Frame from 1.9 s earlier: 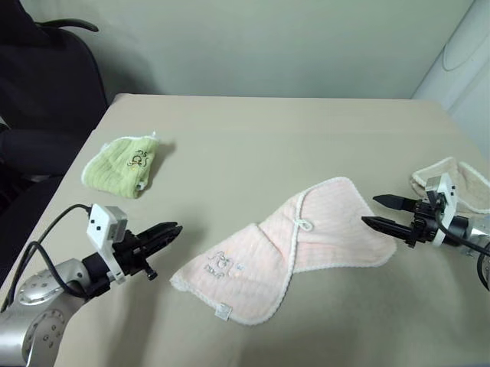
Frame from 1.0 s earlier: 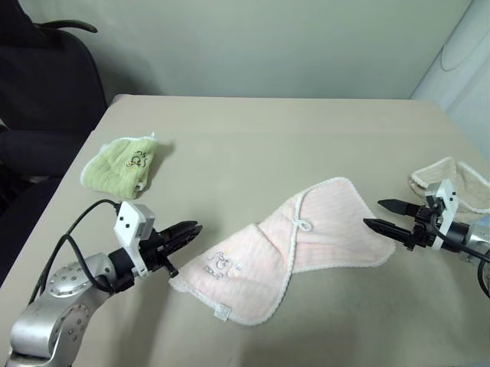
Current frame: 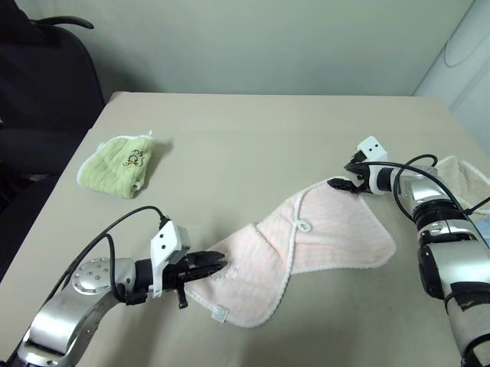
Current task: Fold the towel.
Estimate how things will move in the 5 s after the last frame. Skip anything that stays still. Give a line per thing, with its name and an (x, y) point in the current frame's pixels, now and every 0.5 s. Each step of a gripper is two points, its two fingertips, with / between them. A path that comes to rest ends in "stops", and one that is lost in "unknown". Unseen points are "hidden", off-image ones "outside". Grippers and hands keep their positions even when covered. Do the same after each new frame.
pink towel: (285, 249) (285, 249) (284, 250) (283, 250) (283, 251) (283, 251) (283, 246) (278, 192) (277, 126) (282, 187) (276, 219)
left gripper: (225, 255)/(228, 262) (222, 255)/(225, 262) (226, 266)/(227, 283) (245, 289)/(241, 326) (256, 304)/(248, 355) (253, 308)/(249, 336) (250, 296)/(250, 305) (202, 157)/(204, 162) (163, 86)/(166, 89) (175, 188)/(178, 191) (177, 222)/(180, 224)
right gripper: (327, 181)/(344, 167) (332, 182)/(343, 175) (337, 183)/(342, 180) (341, 186)/(344, 183) (344, 188)/(346, 186) (344, 192)/(347, 190) (346, 188)/(348, 186) (369, 153)/(371, 150) (396, 115)/(399, 113) (394, 174)/(400, 171) (373, 191)/(379, 187)

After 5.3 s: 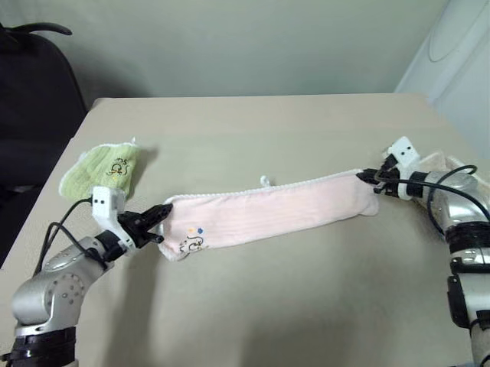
pink towel: (268, 213) (268, 214) (265, 213) (260, 213) (256, 212) (262, 211) (267, 212) stops
left gripper: (170, 203)/(173, 206) (162, 215)/(181, 219) (136, 200)/(165, 207) (190, 181)/(215, 203) (218, 195)/(239, 221) (222, 195)/(243, 222) (221, 196)/(243, 222) (220, 197)/(242, 222) (217, 198)/(240, 221) (204, 199)/(226, 214) (192, 217)/(206, 220)
right gripper: (356, 175)/(361, 171) (356, 184)/(367, 176) (374, 177)/(394, 169) (352, 199)/(357, 205) (331, 189)/(343, 213) (340, 185)/(351, 208) (335, 192)/(341, 206) (312, 197)/(315, 205) (304, 202)/(301, 215) (309, 199)/(304, 212) (305, 194)/(306, 196)

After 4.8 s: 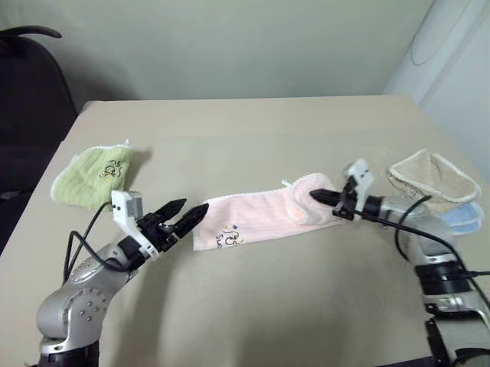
pink towel: (268, 213) (266, 214) (271, 212) (267, 211) (256, 208) (269, 208) (282, 209) (290, 209) stops
left gripper: (187, 199)/(209, 203) (200, 245)/(202, 245) (216, 229)/(219, 231) (206, 215)/(208, 217) (195, 214)/(198, 217) (240, 211)/(246, 218) (284, 208)/(294, 219) (307, 202)/(319, 214) (271, 180)/(278, 187) (273, 205)/(277, 208) (271, 211)/(274, 213)
right gripper: (309, 192)/(311, 194) (298, 197)/(299, 199) (301, 183)/(302, 185) (310, 175)/(311, 178) (316, 174)/(317, 176) (329, 171)/(330, 173) (342, 168)/(344, 170) (344, 166)/(345, 168) (318, 168)/(319, 171) (300, 197)/(302, 199) (305, 198)/(306, 200)

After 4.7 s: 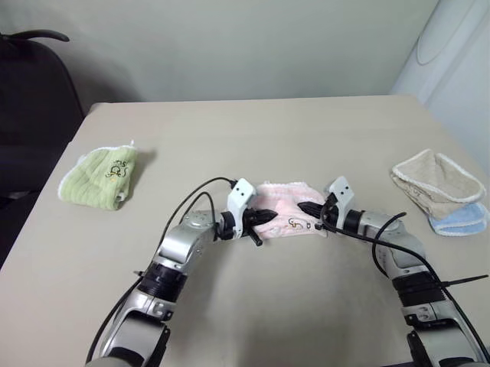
pink towel: (289, 210) (289, 210) (289, 210) (296, 209) (305, 209) (308, 204) (225, 150) (100, 115) (86, 168) stops
left gripper: (276, 212)/(279, 214) (268, 210)/(271, 213) (261, 209)/(263, 211) (272, 208)/(275, 210) (288, 209)/(291, 211) (295, 202)/(297, 204) (213, 147)/(216, 149) (94, 117)/(98, 120) (68, 166)/(73, 169) (58, 145)/(50, 159) (87, 134)/(60, 163)
right gripper: (297, 203)/(299, 206) (310, 194)/(311, 196) (323, 185)/(324, 187) (326, 180)/(328, 183) (328, 178)/(330, 180) (333, 171)/(334, 174) (344, 159)/(345, 162) (349, 153)/(351, 155) (343, 156)/(345, 158) (338, 160)/(340, 163) (334, 162)/(335, 164)

